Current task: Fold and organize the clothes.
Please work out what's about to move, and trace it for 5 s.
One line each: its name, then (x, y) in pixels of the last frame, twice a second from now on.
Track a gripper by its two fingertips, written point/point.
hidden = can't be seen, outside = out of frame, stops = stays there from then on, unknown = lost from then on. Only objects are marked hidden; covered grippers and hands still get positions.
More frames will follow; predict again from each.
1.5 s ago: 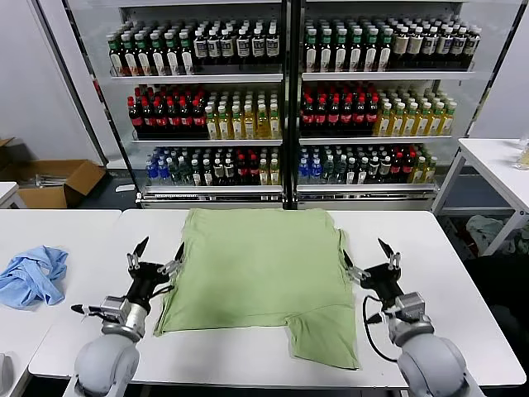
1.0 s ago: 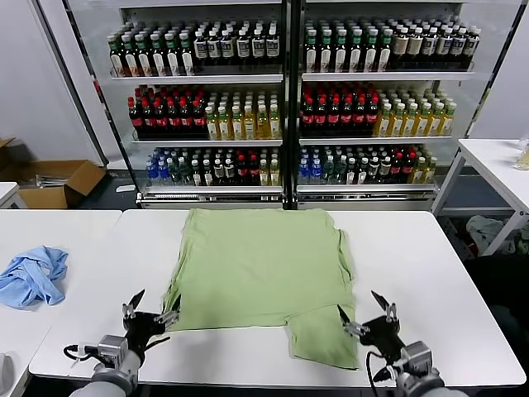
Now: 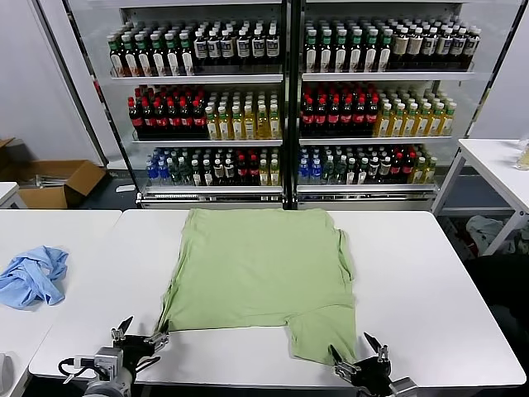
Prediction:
green polo shirt: (264, 275) (264, 275) (264, 275) (264, 278) (264, 287) (261, 280) (259, 267) stops
robot's left gripper: (134, 317)/(169, 319) (146, 319)/(170, 321) (166, 321)/(169, 321) (167, 323)/(168, 323) (157, 335)/(159, 336) (145, 318)/(147, 318) (158, 280)/(160, 280) (168, 269)/(172, 269) (154, 268)/(175, 268) (155, 290)/(183, 290) (165, 297)/(176, 297)
robot's right gripper: (363, 340)/(330, 351) (355, 346)/(334, 352) (344, 349)/(341, 350) (347, 347)/(344, 347) (350, 357)/(348, 358) (350, 318)/(348, 319) (345, 279)/(343, 279) (341, 275)/(334, 276) (356, 278)/(332, 284) (354, 295)/(327, 302) (341, 301)/(332, 303)

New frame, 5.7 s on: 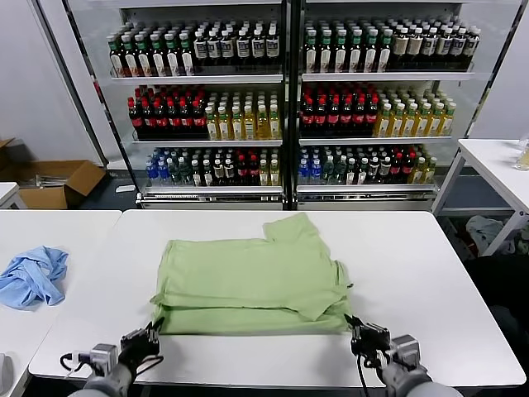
green polo shirt: (255, 284) (257, 300) stops
robot's left gripper: (162, 324)/(164, 324) (153, 340)/(166, 342) (129, 312)/(164, 316) (136, 266)/(169, 268) (152, 248)/(180, 249) (153, 249)/(179, 252) (155, 249)/(180, 251) (164, 252)/(179, 254) (173, 255)/(175, 255) (168, 244)/(169, 244) (166, 254)/(167, 254)
robot's right gripper: (352, 325)/(350, 326) (366, 340)/(355, 344) (380, 294)/(346, 304) (354, 236)/(323, 242) (328, 216)/(301, 220) (323, 223)/(298, 226) (319, 227)/(295, 229) (312, 227)/(298, 228) (307, 227)/(305, 227) (310, 221)/(308, 221) (326, 239)/(324, 239)

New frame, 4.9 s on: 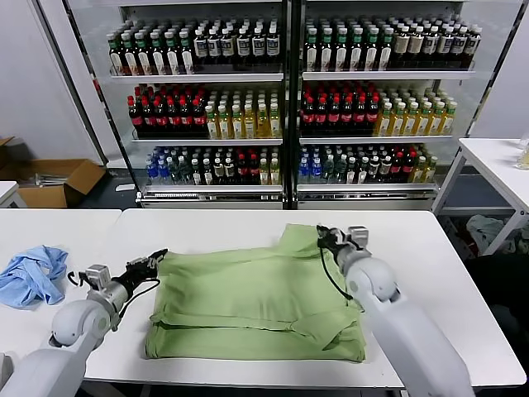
green polo shirt: (257, 302) (259, 312) (256, 319) (256, 321) (256, 321) (256, 321) (256, 321) (251, 320) (230, 318) (221, 315) (212, 313)
robot's left gripper: (166, 250)/(168, 250) (163, 265)/(164, 266) (162, 277)/(164, 277) (167, 292)/(169, 293) (150, 281)/(164, 283) (146, 298)/(177, 297) (153, 313)/(177, 308) (166, 314)/(171, 313) (116, 291)/(119, 290) (112, 274)/(115, 274) (214, 279)/(216, 279)
robot's right gripper: (324, 233)/(322, 233) (334, 257)/(332, 257) (342, 277)/(339, 277) (345, 292)/(343, 292) (353, 301)/(341, 304) (368, 299)/(336, 305) (371, 295)/(335, 301) (370, 293)/(335, 300) (379, 284)/(343, 290) (383, 280)/(347, 286) (387, 282)/(351, 286)

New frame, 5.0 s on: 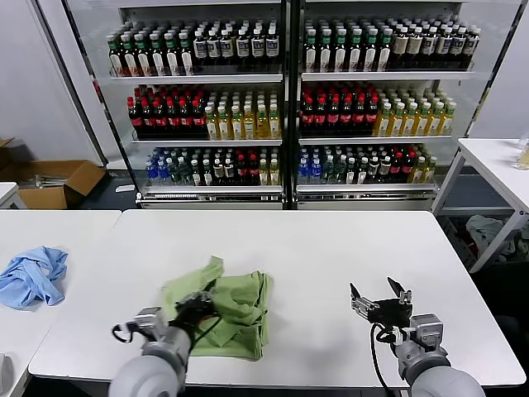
green polo shirt: (212, 313) (215, 317) (215, 317) (215, 317) (197, 313) (153, 303) (109, 293) (135, 291) (201, 295) (217, 298) (217, 298)
robot's left gripper: (214, 279)/(216, 279) (245, 287)/(255, 286) (178, 286)/(209, 285) (151, 305)/(182, 301) (167, 309)/(179, 307) (163, 298)/(165, 297) (70, 257)/(72, 256) (172, 265)/(173, 264) (241, 260)/(247, 258) (187, 244)/(215, 242) (141, 249)/(179, 248)
robot's right gripper: (387, 282)/(351, 286) (384, 281)/(348, 286) (380, 283)/(344, 289) (380, 285)/(344, 290) (379, 286)/(343, 291) (378, 284)/(343, 289) (381, 280)/(345, 285) (381, 284)/(345, 289) (373, 282)/(338, 287) (328, 272)/(297, 278) (281, 284)/(253, 289)

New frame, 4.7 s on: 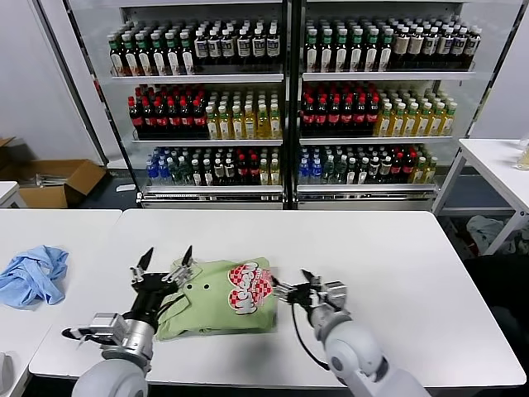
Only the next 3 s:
green polo shirt: (217, 298) (217, 298) (236, 294) (260, 289) (286, 287) stops
robot's left gripper: (156, 246)/(192, 244) (133, 251)/(172, 250) (126, 252)/(166, 252) (131, 242)/(172, 245) (149, 237)/(189, 244) (154, 224)/(194, 236) (159, 212)/(198, 226)
robot's right gripper: (301, 274)/(270, 280) (271, 289)/(249, 292) (258, 293)/(254, 293) (306, 272)/(304, 272) (344, 267)/(332, 269) (373, 244)/(342, 252) (408, 222)/(374, 230)

